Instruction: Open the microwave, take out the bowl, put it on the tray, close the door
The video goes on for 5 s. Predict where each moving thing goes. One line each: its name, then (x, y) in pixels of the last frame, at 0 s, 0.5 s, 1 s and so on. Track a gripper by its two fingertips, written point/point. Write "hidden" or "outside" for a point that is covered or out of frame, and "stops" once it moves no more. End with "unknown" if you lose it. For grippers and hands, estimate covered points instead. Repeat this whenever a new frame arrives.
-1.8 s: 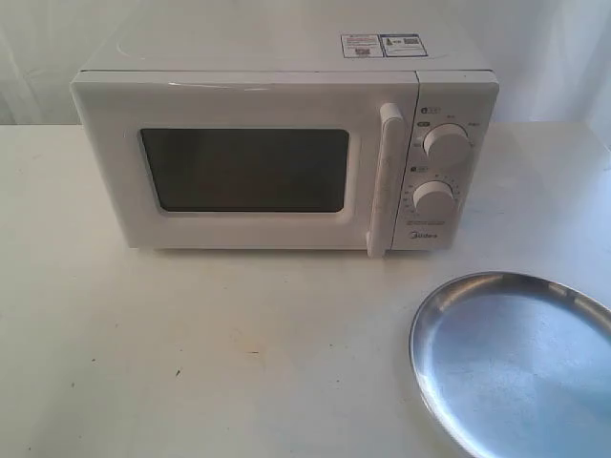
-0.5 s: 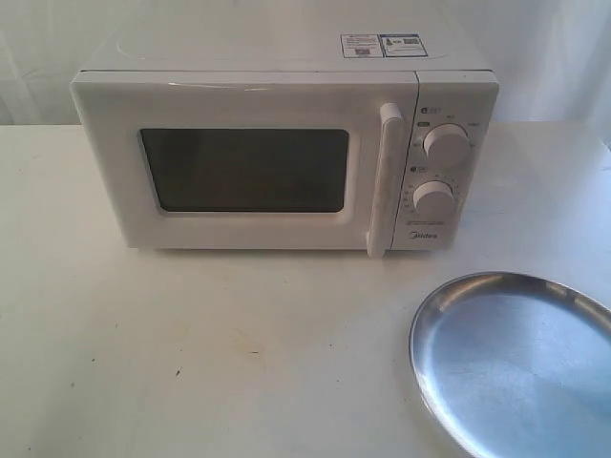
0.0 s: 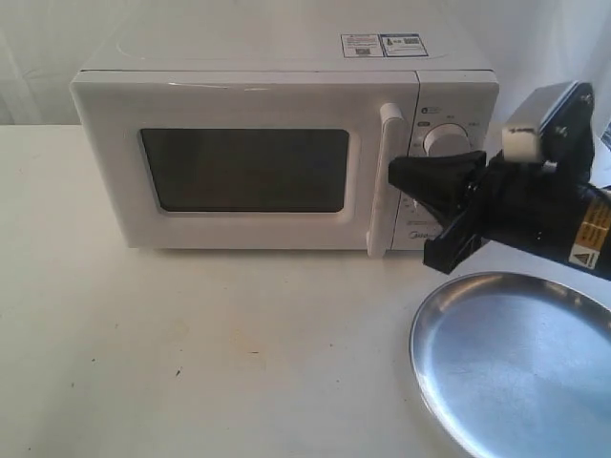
white microwave door: (250, 161) (250, 161) (250, 161) (250, 161) (250, 161) (250, 161) (249, 174) (244, 201) (238, 214) (235, 219) (173, 266)
robot's right gripper: (389, 169)/(389, 169) (410, 199)/(410, 199) (402, 206)/(402, 206) (402, 216)/(402, 216) (392, 214)/(418, 188) (384, 201)/(407, 179) (356, 207)/(368, 192) (352, 280)/(356, 267) (462, 216)/(462, 215) (391, 205)/(391, 204) (350, 236)/(350, 236)

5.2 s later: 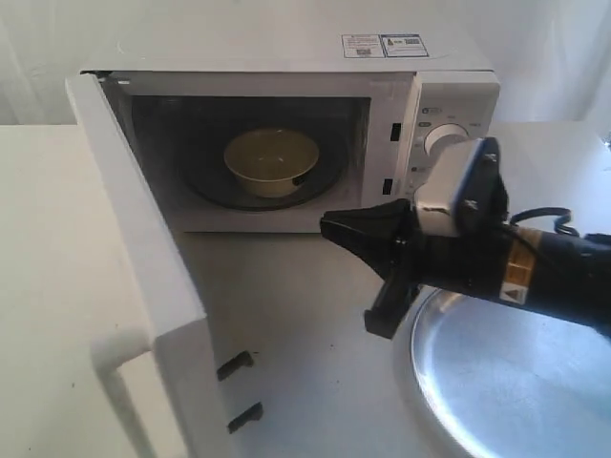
white microwave door: (147, 284) (69, 284) (62, 282) stops
cream bowl: (271, 162) (271, 162) (271, 162) (270, 162) (264, 158) (324, 197) (440, 274) (556, 350) (556, 359) (549, 363) (542, 367)
robot's right gripper: (321, 225)/(321, 225) (272, 172)/(273, 171) (255, 209)/(274, 171) (256, 196)/(272, 163) (259, 188)/(261, 185) (282, 247)/(285, 243) (495, 338)/(499, 335) (511, 384)/(515, 381) (487, 378)/(491, 375) (487, 378)/(490, 376) (473, 373)/(505, 354)

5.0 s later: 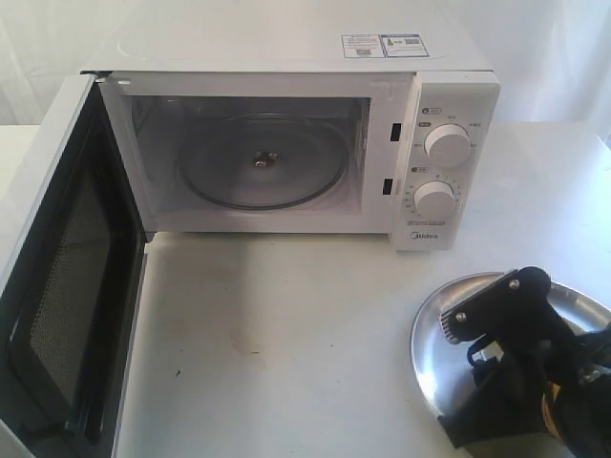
white microwave door: (62, 282) (62, 282) (62, 282) (62, 282) (188, 234) (242, 205) (246, 188) (249, 171) (250, 161) stops
robot's right gripper: (472, 369)/(504, 350) (401, 282)/(428, 270) (216, 142)/(216, 141) outside outside (380, 44)/(380, 44) (383, 46)/(383, 46) (228, 25)/(228, 25) outside outside outside

